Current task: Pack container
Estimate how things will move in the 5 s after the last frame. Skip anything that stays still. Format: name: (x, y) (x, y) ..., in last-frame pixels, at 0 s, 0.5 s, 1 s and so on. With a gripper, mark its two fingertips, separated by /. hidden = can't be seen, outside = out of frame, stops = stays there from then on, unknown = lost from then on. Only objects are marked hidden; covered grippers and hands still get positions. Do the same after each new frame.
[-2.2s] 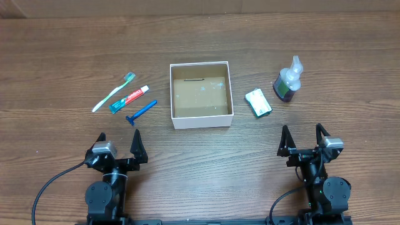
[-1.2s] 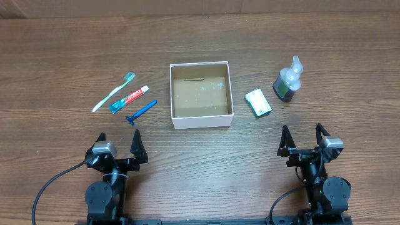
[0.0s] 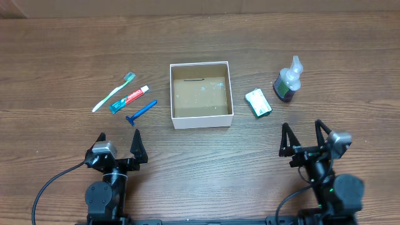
clear pump bottle with dark liquid: (288, 81) (288, 81) (288, 81) (288, 80) (287, 82) (284, 86) (288, 59) (229, 63) (195, 71) (186, 74) (184, 78)
robot's right gripper: (286, 123)/(317, 120) (291, 66)/(328, 65) (275, 61)/(307, 62) (278, 65)/(305, 66) (289, 67)/(304, 69) (288, 68)/(293, 69) (296, 40)/(303, 41) (228, 47)/(234, 47) (196, 56)/(202, 57) (193, 57)/(199, 59) (191, 61)/(197, 62)

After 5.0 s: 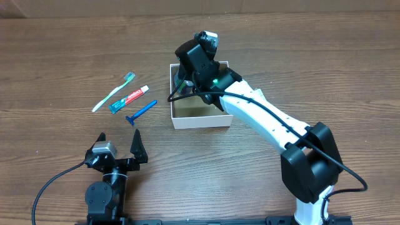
clear pump bottle with dark liquid: (184, 78) (183, 82) (182, 85) stops
robot's right gripper: (191, 61)/(197, 62) (189, 64)/(196, 66) (179, 61)/(192, 64) (176, 62)/(195, 64) (220, 24)/(255, 29) (266, 49)/(296, 60) (260, 73)/(286, 82) (255, 92)/(280, 99) (252, 98)/(276, 102) (251, 97)/(275, 97) (250, 105)/(273, 102)

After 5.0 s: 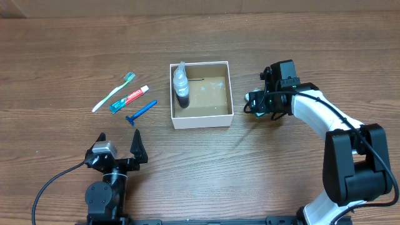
green and white soap packet: (258, 103) (257, 103) (257, 103) (259, 102) (262, 101) (266, 99) (261, 73) (229, 75) (205, 87) (205, 93) (205, 94)
robot's right gripper: (250, 105)/(273, 102) (248, 109)/(265, 105) (247, 107)/(266, 103) (253, 103)/(267, 101) (257, 107)/(271, 106) (260, 110)/(273, 109) (255, 72)/(268, 73) (205, 72)/(219, 72) (201, 88)/(214, 88) (198, 92)/(216, 92) (197, 84)/(218, 83)

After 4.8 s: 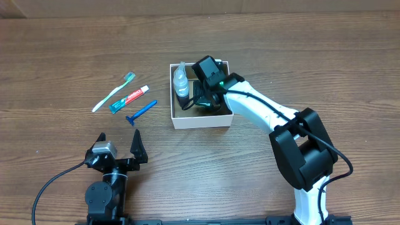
blue razor: (141, 112) (141, 112) (141, 112) (141, 112) (141, 112) (141, 112) (141, 112) (142, 113) (145, 114) (146, 114) (143, 93)
robot's left gripper: (105, 134)/(136, 130) (105, 134)/(136, 130) (105, 134)/(136, 130) (107, 133)/(139, 131) (109, 127)/(142, 124) (111, 95)/(145, 97) (125, 102)/(152, 113) (132, 107)/(155, 120) (139, 114)/(151, 122) (145, 118)/(145, 118) (141, 101)/(141, 101)
robot's right gripper: (199, 92)/(217, 92) (204, 67)/(230, 67) (298, 58)/(331, 73) (321, 79)/(351, 97) stops

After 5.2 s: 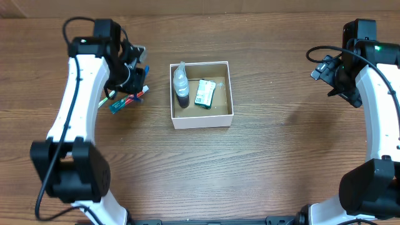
blue razor: (141, 84) (188, 75) (195, 92) (200, 105) (203, 109) (209, 110) (209, 109) (208, 111) stops
robot's left gripper: (139, 88)/(140, 88) (181, 79)/(182, 80) (196, 95)/(196, 96) (195, 107)/(196, 108) (199, 112)/(199, 112) (203, 110)/(203, 110) (204, 100)/(205, 115) (216, 84)/(219, 103) (177, 44)/(198, 72) (102, 64)/(129, 72) (109, 80)/(133, 91)

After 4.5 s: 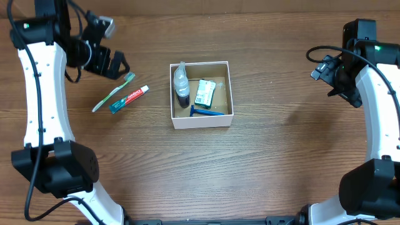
red and teal toothpaste tube: (129, 99) (129, 99) (129, 99) (129, 99) (129, 100) (131, 103) (129, 92) (124, 65) (164, 57) (197, 75) (205, 96)
robot's left gripper: (102, 61)/(129, 69) (109, 79)/(132, 90) (121, 80)/(141, 97) (123, 86)/(142, 103) (125, 91)/(142, 104) (132, 102)/(136, 104) (131, 106)/(136, 107) (124, 63)/(128, 64) (159, 43)/(164, 46) (206, 69)/(210, 75) (206, 96)/(209, 100)

